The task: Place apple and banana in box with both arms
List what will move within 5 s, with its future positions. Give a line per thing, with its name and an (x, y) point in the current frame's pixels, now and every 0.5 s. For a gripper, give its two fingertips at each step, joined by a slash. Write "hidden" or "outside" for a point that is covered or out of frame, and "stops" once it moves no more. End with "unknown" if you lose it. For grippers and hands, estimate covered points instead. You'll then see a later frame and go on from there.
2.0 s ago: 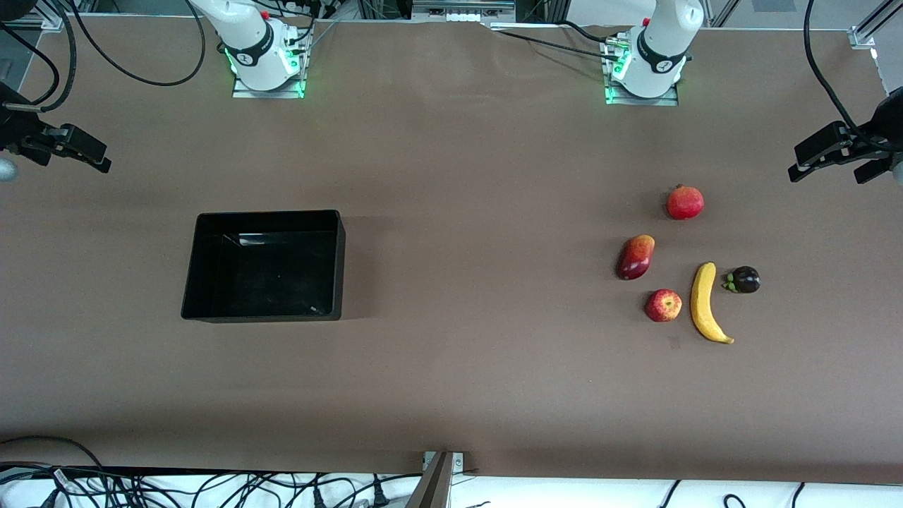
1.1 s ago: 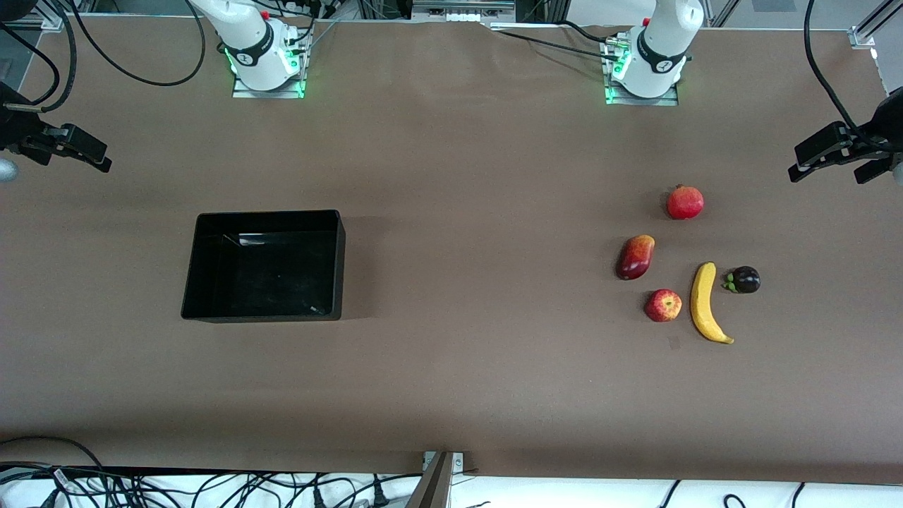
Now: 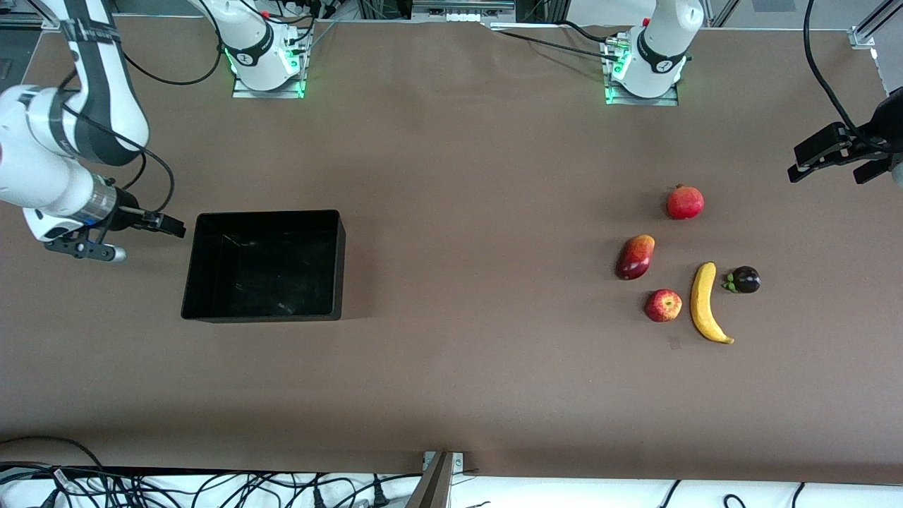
black box: (264, 265) (264, 265) (261, 266) (256, 285) (279, 290) (369, 281) (489, 259) (533, 248) (538, 252) (541, 257) (542, 258)
robot's right gripper: (141, 225)/(180, 233) (170, 240)/(205, 247) (194, 252)/(208, 255) (205, 258)/(207, 258) (216, 263)/(217, 263) (302, 262)/(303, 262) (418, 244)/(419, 244) (461, 233)/(462, 233) (467, 237)/(469, 237) (469, 242)/(482, 242) (445, 229)/(487, 230)

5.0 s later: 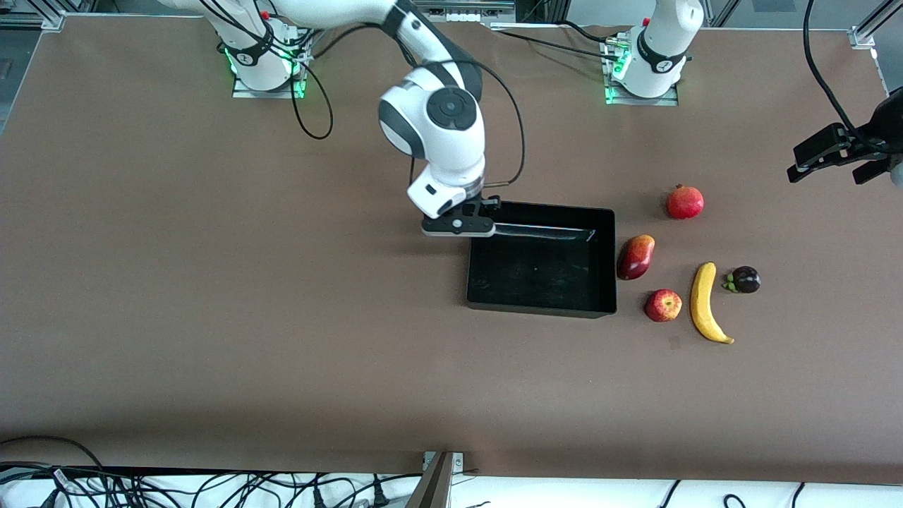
robot's left gripper: (791, 177)/(852, 179) (792, 177)/(853, 179) (792, 177)/(853, 179) (788, 188)/(848, 189) (746, 260)/(798, 260) (718, 302)/(765, 302) (702, 312)/(746, 310) (678, 322)/(719, 319) (665, 330)/(703, 324) (646, 323)/(682, 317) (643, 316)/(679, 310)
robot's right gripper: (441, 228)/(483, 229) (317, 230)/(367, 232) (177, 207)/(233, 210) (91, 200)/(147, 198) (20, 175)/(79, 178) (32, 160)/(90, 161) (41, 155)/(98, 155) stops

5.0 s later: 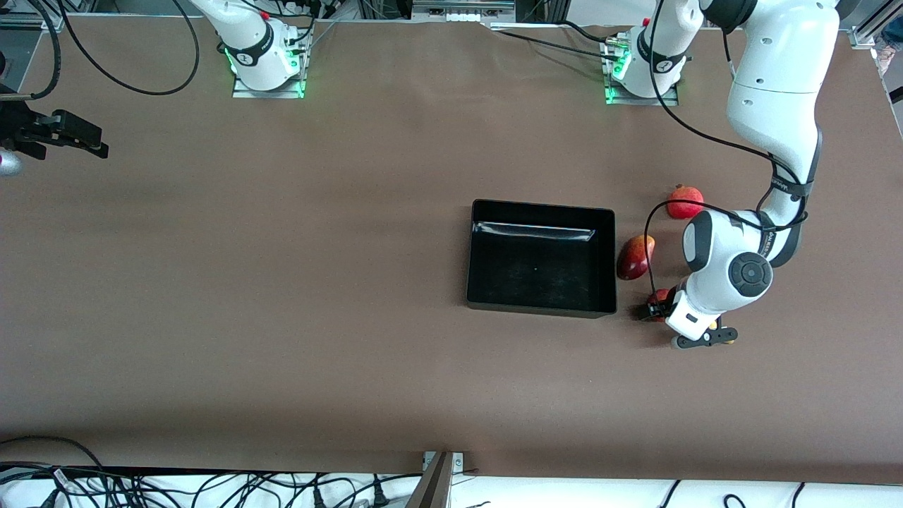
red apple: (663, 305) (663, 305) (653, 297) (625, 276) (598, 256) (585, 250) (575, 246) hidden hidden hidden hidden
robot's left gripper: (643, 317)/(679, 310) (645, 316)/(671, 310) (642, 311)/(669, 305) (628, 290)/(657, 284) (574, 271)/(602, 263) (562, 265)/(591, 257) (556, 262)/(584, 254) (533, 255)/(561, 247) (516, 255)/(543, 246) (503, 247)/(529, 240) (502, 240)/(527, 233)

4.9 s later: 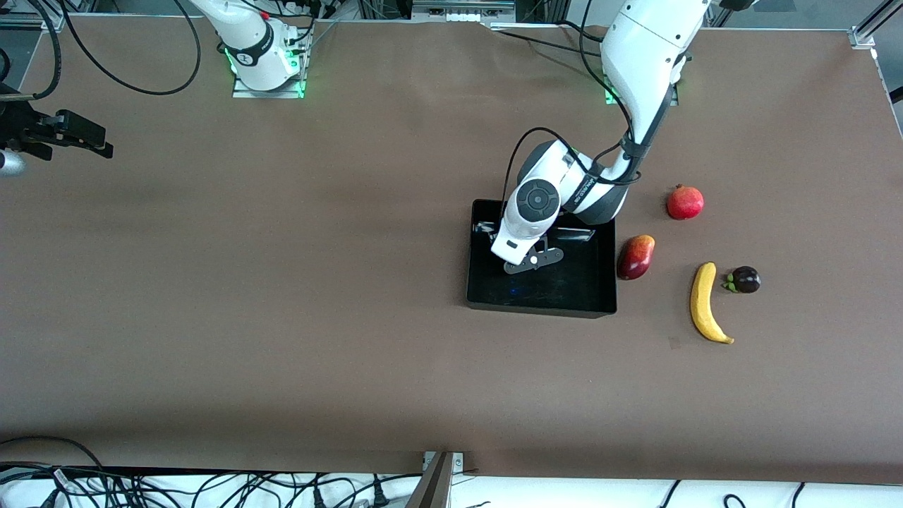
yellow banana: (707, 303) (707, 303) (707, 303) (707, 303) (707, 303) (707, 303) (707, 303) (707, 303) (707, 303) (700, 299) (673, 281)
robot's left gripper: (501, 241)/(526, 234) (503, 239)/(528, 232) (503, 240)/(529, 233) (500, 241)/(534, 232) (514, 249)/(551, 237) (564, 260)/(604, 249) (660, 282)/(701, 277) (688, 309)/(728, 307) (685, 316)/(723, 313) (688, 315)/(714, 313) (695, 315)/(711, 313)

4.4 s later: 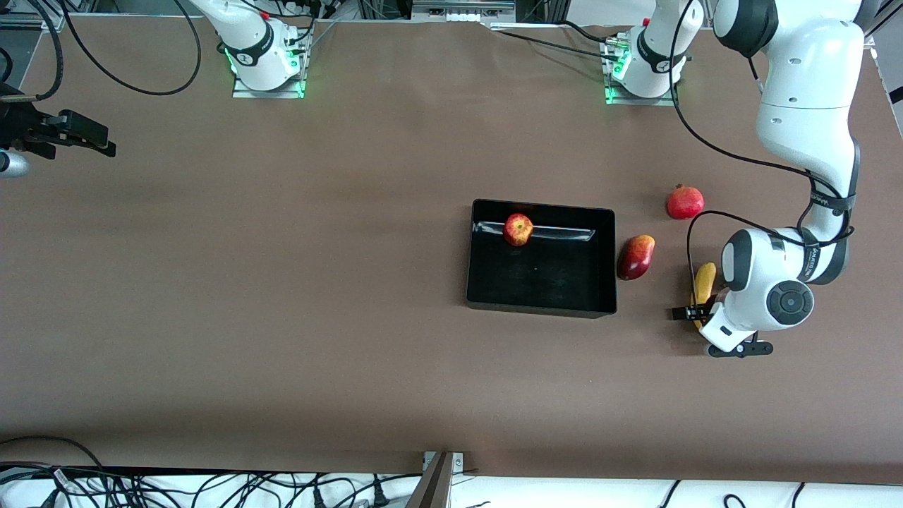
yellow banana: (707, 303) (680, 286) (653, 269) (627, 251) (599, 252) (581, 253) (573, 258) (567, 267) (566, 270) stops
robot's left gripper: (683, 315)/(717, 312) (696, 315)/(711, 314) (680, 298)/(695, 296) (610, 266)/(626, 261) (576, 262)/(591, 257) (563, 267)/(577, 261) (558, 273)/(572, 267) (553, 282)/(566, 276) (551, 288)/(564, 281) (552, 289)/(565, 282) (544, 292)/(576, 276)
robot's right gripper: (56, 153)/(111, 151) (55, 153)/(111, 151) (55, 151)/(110, 149) (53, 149)/(108, 148) (49, 148)/(102, 148) (39, 147)/(92, 149) (32, 146)/(84, 149) stops

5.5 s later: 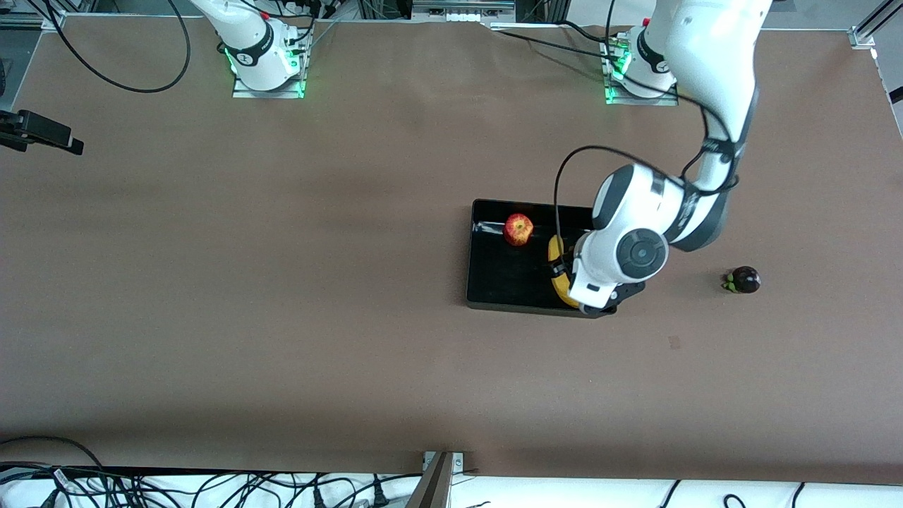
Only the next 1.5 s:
robot's left gripper: (553, 264)/(589, 247) (639, 231)/(685, 217) (740, 207)/(793, 199) (807, 178)/(869, 174)

